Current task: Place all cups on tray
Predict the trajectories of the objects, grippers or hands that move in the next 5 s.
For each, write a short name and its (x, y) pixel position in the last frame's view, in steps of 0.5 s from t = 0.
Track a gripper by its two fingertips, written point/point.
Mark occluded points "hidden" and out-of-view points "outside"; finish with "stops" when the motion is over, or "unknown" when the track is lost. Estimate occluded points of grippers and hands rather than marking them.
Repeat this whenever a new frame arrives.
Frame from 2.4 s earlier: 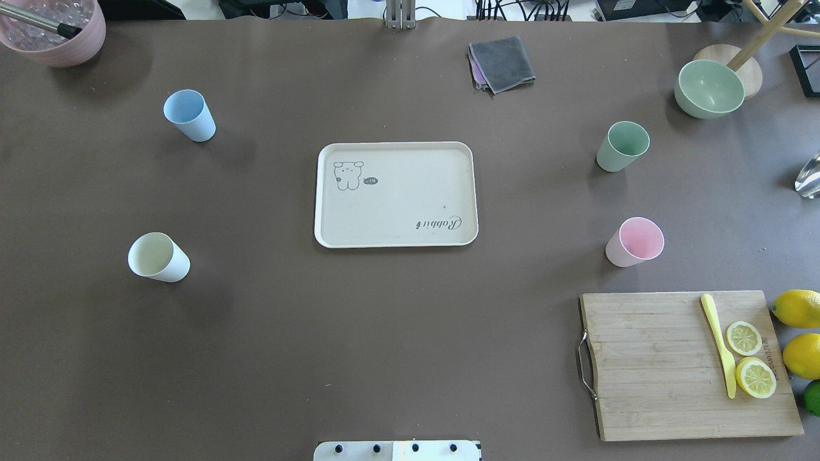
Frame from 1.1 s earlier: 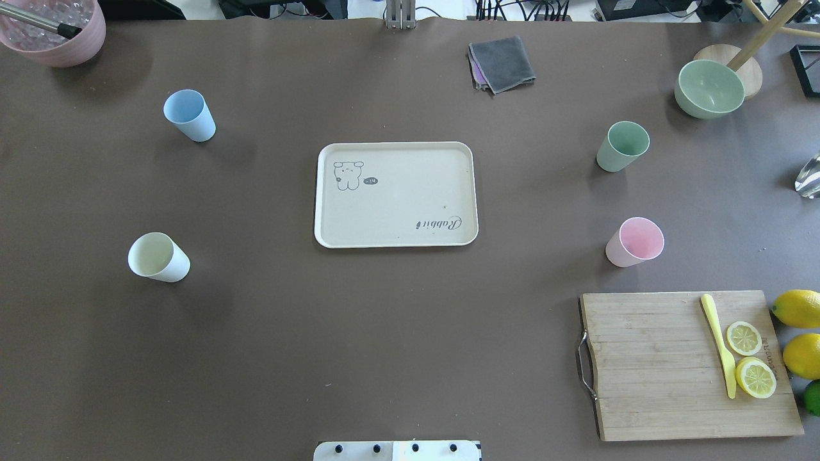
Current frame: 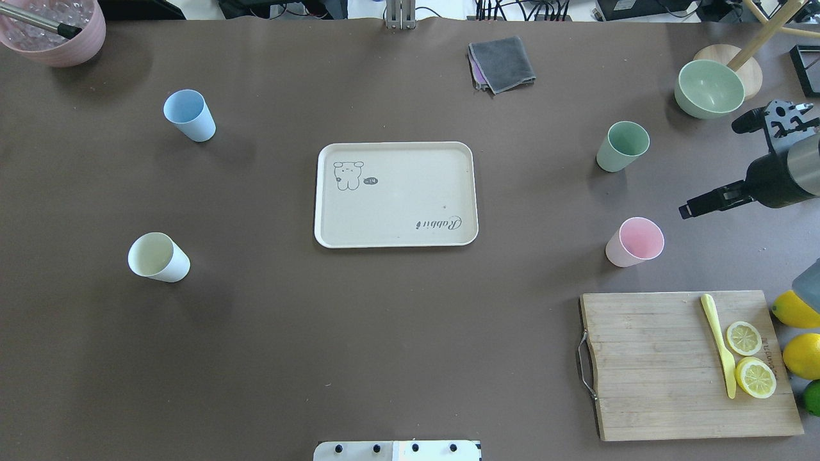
pink cup: (634, 242) (634, 242) (634, 242) (618, 235) (585, 221) (520, 211) (471, 214) (454, 222) (452, 217) stops
cream cup: (159, 257) (159, 257) (159, 257) (159, 257) (159, 257) (159, 257) (159, 257) (159, 257) (159, 257) (159, 257) (189, 243)
robot's left gripper: outside outside outside outside outside/(15, 160) (77, 181)/(129, 186) (99, 209)/(150, 217) (102, 227)/(150, 237) (103, 239)/(149, 249) (123, 249)/(145, 254) (158, 243)/(159, 243)
robot's right gripper: (681, 212)/(723, 200) (650, 234)/(690, 219) (641, 240)/(670, 229) (644, 237)/(645, 236) (607, 221)/(608, 220) (535, 205)/(536, 205) (478, 211)/(480, 211) (470, 221)/(471, 221) (449, 199)/(478, 194) (474, 172)/(522, 168) (503, 169)/(552, 167)

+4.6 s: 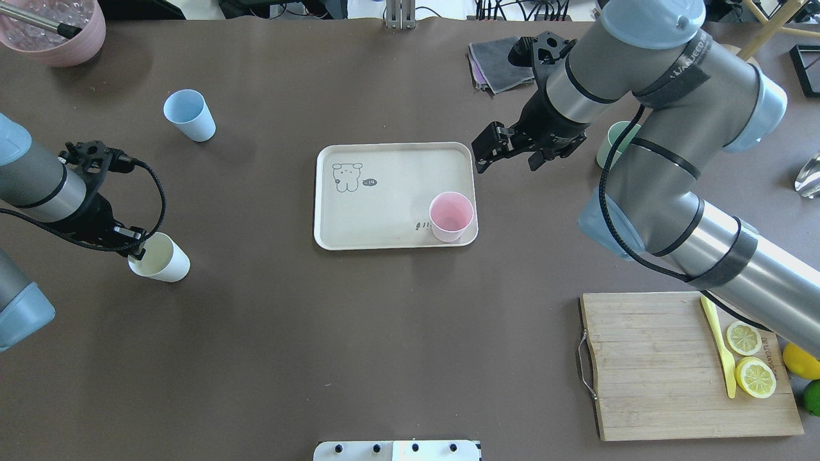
cream cup: (159, 257) (194, 241) (260, 213) (331, 183) (340, 191) stops
green cup: (623, 146) (623, 146) (623, 146) (623, 146) (623, 146) (623, 146) (624, 145) (621, 146) (561, 135) (496, 144) (447, 164)
robot's left gripper: (127, 251)/(143, 254) (165, 239)/(166, 239) (248, 197)/(249, 197) (311, 176)/(313, 176) (320, 186)/(322, 186) (302, 181)/(340, 184) (279, 177)/(330, 181) (253, 167)/(307, 168) (179, 129)/(230, 136) (143, 97)/(188, 105) (141, 98)/(185, 105)
robot's right gripper: (478, 171)/(526, 168) (509, 169)/(558, 167) (565, 164)/(613, 161) (625, 143)/(673, 137) (644, 136)/(691, 131) (638, 127)/(684, 125) (638, 137)/(669, 136) (642, 148)/(646, 148) (586, 133)/(588, 133) (501, 148)/(503, 148) (466, 161)/(474, 161)

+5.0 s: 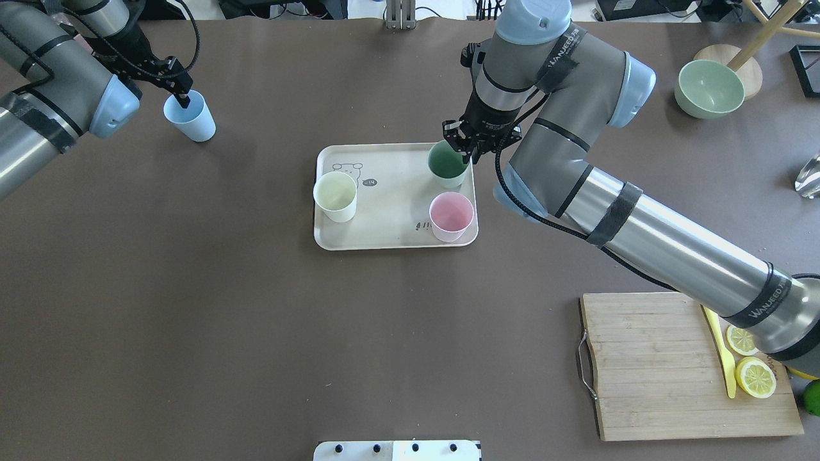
blue cup: (190, 115) (190, 115) (191, 115) (217, 114) (284, 104) (333, 138) (342, 151) stops
robot's left gripper: (141, 98)/(185, 105) (140, 102)/(183, 108) (154, 112)/(187, 118) (195, 111)/(197, 111) (276, 109)/(277, 109) (328, 148)/(329, 149) (307, 132)/(332, 132) (206, 116)/(253, 109) (112, 103)/(157, 103) (7, 92)/(52, 99) outside
robot's right gripper: (466, 161)/(474, 161) (451, 150)/(489, 152) (461, 130)/(508, 134) (468, 125)/(516, 130) (502, 123)/(550, 128) (565, 126)/(612, 129) (579, 124)/(625, 127) (637, 114)/(684, 115) (737, 124)/(784, 118) (796, 149)/outside outside

